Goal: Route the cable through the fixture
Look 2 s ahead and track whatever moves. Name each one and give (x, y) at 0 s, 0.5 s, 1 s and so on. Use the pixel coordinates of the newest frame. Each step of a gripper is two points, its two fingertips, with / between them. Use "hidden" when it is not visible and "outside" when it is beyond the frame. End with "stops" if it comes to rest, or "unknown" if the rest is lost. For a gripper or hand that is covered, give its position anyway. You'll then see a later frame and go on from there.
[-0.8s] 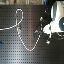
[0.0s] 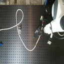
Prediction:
robot gripper: (42, 26)/(43, 26) (41, 27)/(42, 28) (41, 29)/(42, 29) (42, 27)/(42, 27) (42, 25)/(43, 26)

